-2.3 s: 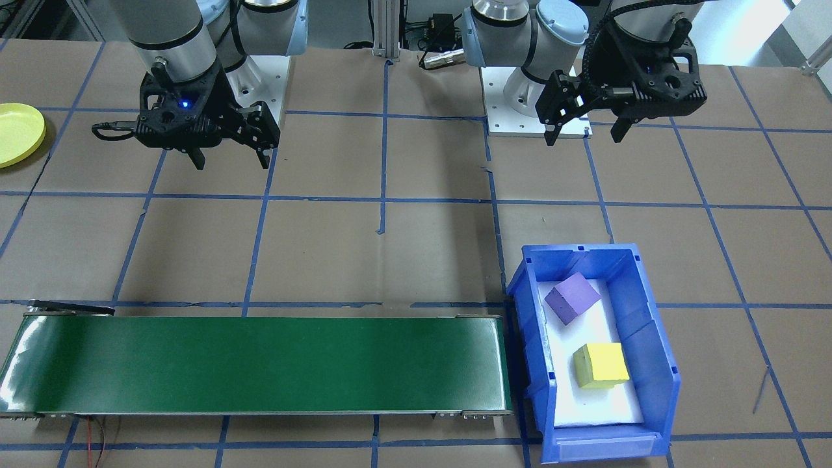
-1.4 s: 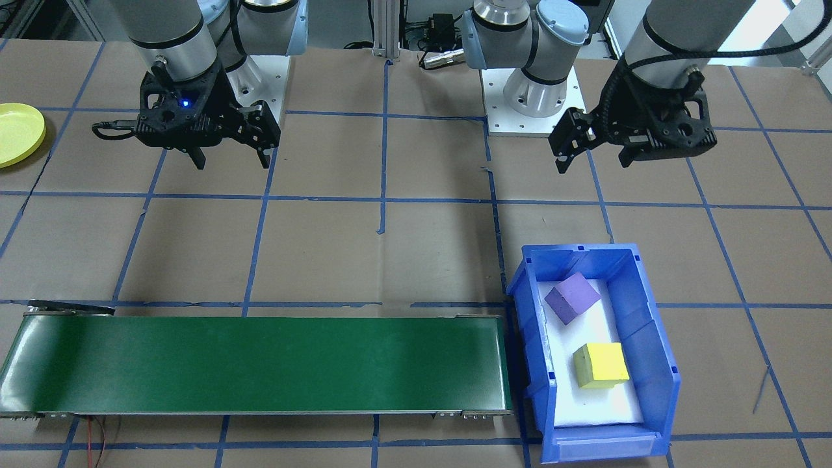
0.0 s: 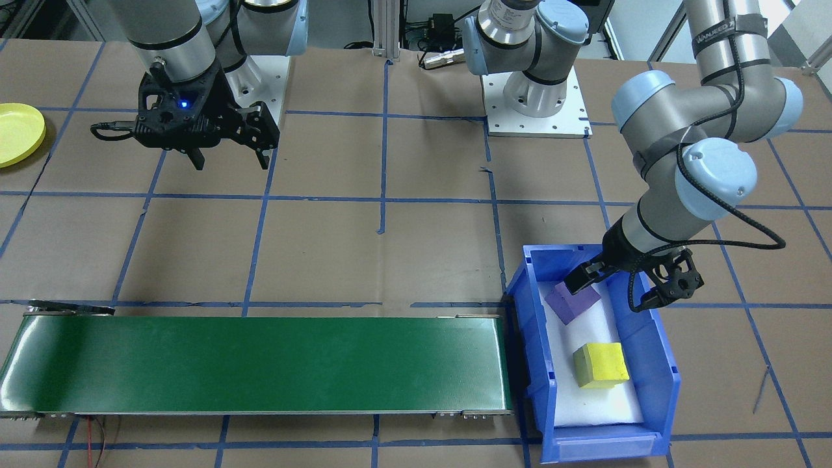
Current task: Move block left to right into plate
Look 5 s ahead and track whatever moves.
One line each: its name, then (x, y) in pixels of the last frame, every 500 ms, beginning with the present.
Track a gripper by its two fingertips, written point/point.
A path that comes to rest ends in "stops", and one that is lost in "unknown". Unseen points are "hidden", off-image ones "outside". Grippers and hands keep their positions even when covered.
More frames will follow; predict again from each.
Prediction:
purple cube: (572, 298) (575, 301) (579, 304) (573, 307) (540, 307) (508, 308) (488, 326) (472, 342) (457, 345) (442, 347) (426, 347)
right gripper: (572, 287)/(636, 309) (570, 293)/(629, 315) (567, 299)/(622, 320) (557, 302)/(607, 322) (523, 299)/(570, 314) (489, 296)/(532, 306) (466, 313)/(511, 325) (459, 329)/(507, 342) (467, 331)/(519, 341) (494, 329)/(549, 340) (530, 330)/(588, 344)

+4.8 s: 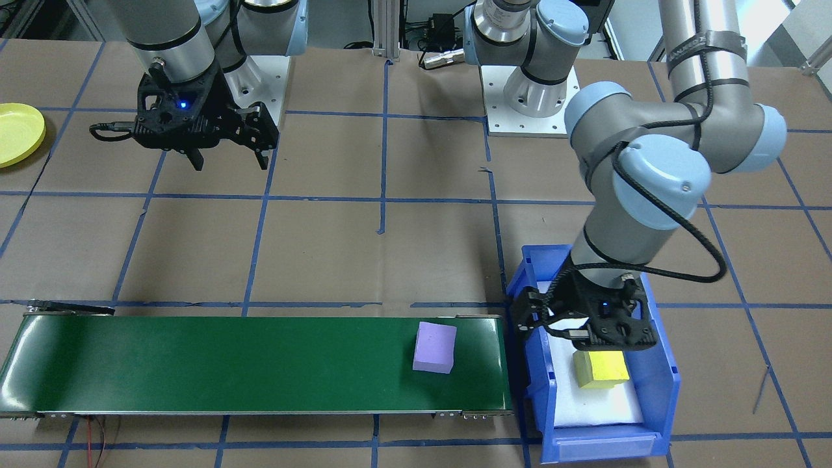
purple cube: (434, 347) (411, 347) (388, 347) (366, 348) (346, 348) (324, 348) (302, 348) (281, 349) (259, 351) (237, 352) (148, 339)
yellow cube: (601, 365) (601, 365) (601, 365) (603, 364) (607, 363) (564, 348) (514, 331) (486, 332) (469, 342) (451, 353) (431, 354)
left gripper: (199, 170)/(265, 169) (194, 179)/(260, 178) (189, 188)/(256, 188) (181, 232)/(247, 231) (168, 308)/(233, 306) (180, 328)/(245, 327) (196, 339)/(261, 339) (204, 345)/(266, 345) (208, 349)/(265, 348) (212, 352)/(264, 351) (119, 340)/(173, 339)
right gripper: (523, 325)/(581, 339) (543, 339)/(600, 353) (564, 353)/(620, 367) (579, 359)/(631, 372) (589, 356)/(635, 370) (546, 339)/(591, 350) (496, 320)/(541, 328) (474, 311)/(522, 318) (466, 308)/(519, 313) (458, 304)/(516, 308) (502, 220)/(566, 220)

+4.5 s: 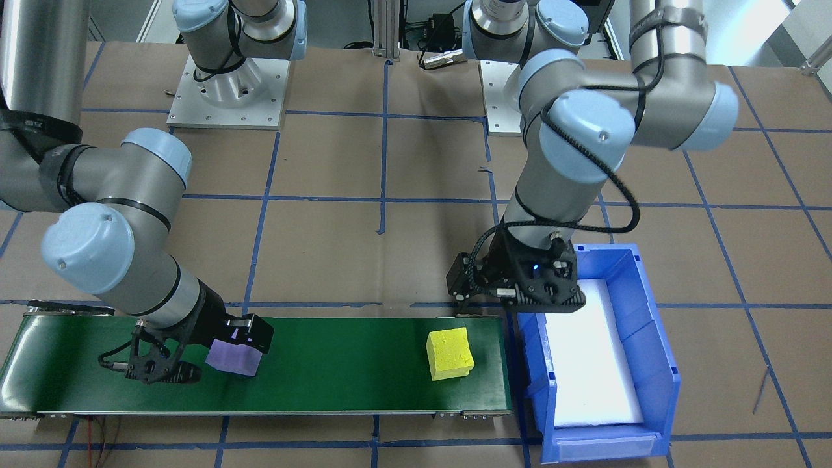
purple cube: (235, 352) (141, 337) (79, 328) hidden hidden hidden hidden hidden hidden hidden hidden
yellow cube: (450, 354) (429, 354) (409, 354) (390, 354) (369, 354) (348, 354) (332, 354) (307, 354) (282, 354) (260, 354) (239, 354)
left gripper: (212, 352)/(264, 351) (111, 339)/(166, 338) (46, 330)/(101, 329) outside outside outside outside outside (9, 345)/(44, 327) (41, 369)/(100, 349) (76, 368)/(131, 350)
right gripper: (458, 304)/(516, 308) (506, 213)/(570, 213) (538, 151)/(605, 149) (535, 142)/(604, 144) (538, 136)/(607, 138) (545, 133)/(612, 136) (546, 134)/(613, 136) (550, 133)/(616, 136) stops

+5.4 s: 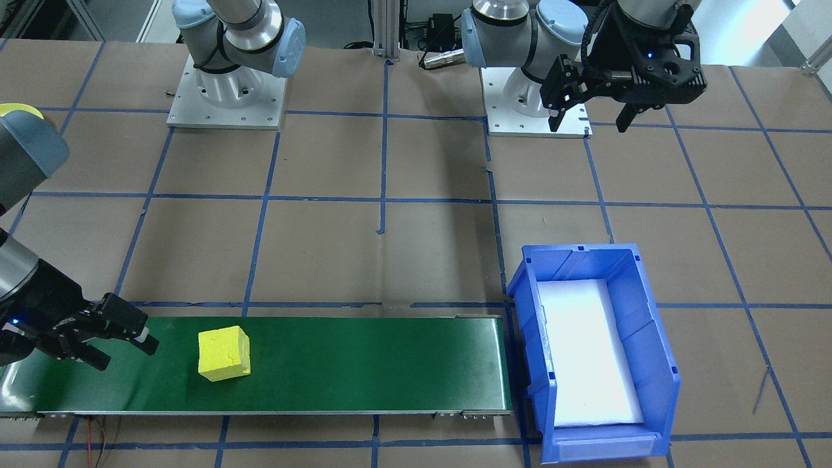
yellow cube: (224, 354) (201, 354) (178, 354) (148, 353) (118, 352) (98, 351) hidden hidden hidden hidden (3, 138)
left gripper: (101, 368)/(153, 351) (108, 367)/(159, 351) (113, 366)/(164, 351) (97, 358)/(150, 349) (81, 351)/(136, 347) (70, 346)/(126, 346) outside outside outside outside outside

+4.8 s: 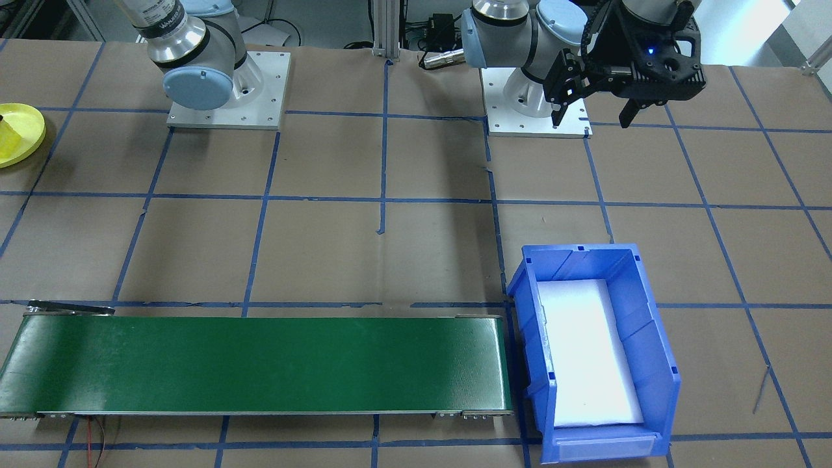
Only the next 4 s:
left gripper: outside outside outside (58, 207)/(126, 204) (81, 198)/(151, 196) (113, 185)/(186, 184) (139, 176)/(214, 176) (144, 177)/(219, 177) (149, 179)/(224, 178)

